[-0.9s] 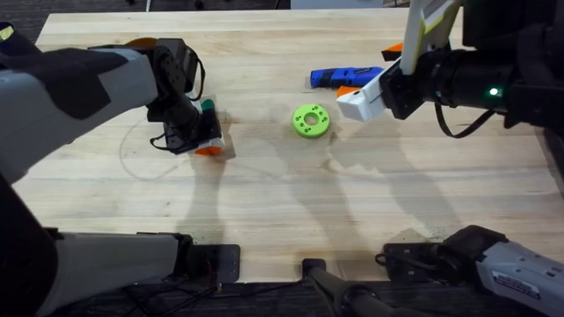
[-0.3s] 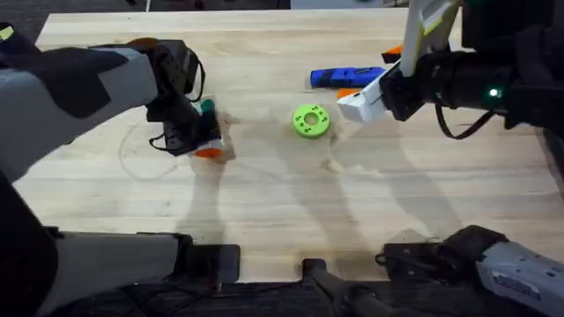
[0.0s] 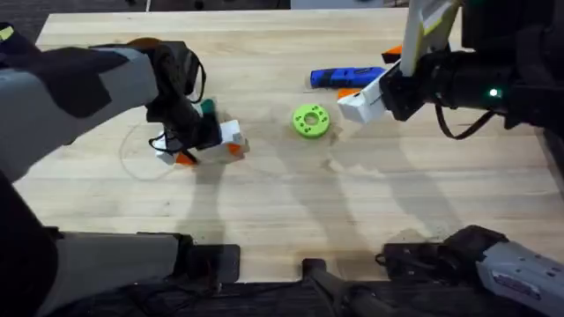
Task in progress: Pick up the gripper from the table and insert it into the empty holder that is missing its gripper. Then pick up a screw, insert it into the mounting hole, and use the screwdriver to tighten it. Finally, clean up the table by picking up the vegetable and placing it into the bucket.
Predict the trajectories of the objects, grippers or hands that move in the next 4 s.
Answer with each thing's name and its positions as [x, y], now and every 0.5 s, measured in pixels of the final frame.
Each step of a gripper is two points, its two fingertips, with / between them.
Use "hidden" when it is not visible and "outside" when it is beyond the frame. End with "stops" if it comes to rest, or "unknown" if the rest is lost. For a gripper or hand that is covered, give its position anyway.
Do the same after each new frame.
green toy vegetable: [206, 115] [206, 115] [206, 115] [207, 115] [203, 108] [170, 72] [141, 52] [136, 56] [144, 63]
left gripper: [191, 164]/[239, 153] [180, 127]/[230, 125] [185, 114]/[232, 122] [191, 116]/[231, 122] [195, 109]/[212, 112] [162, 70]/[179, 72] [132, 48]/[150, 48] [126, 54]/[144, 51] [124, 65]/[159, 58]

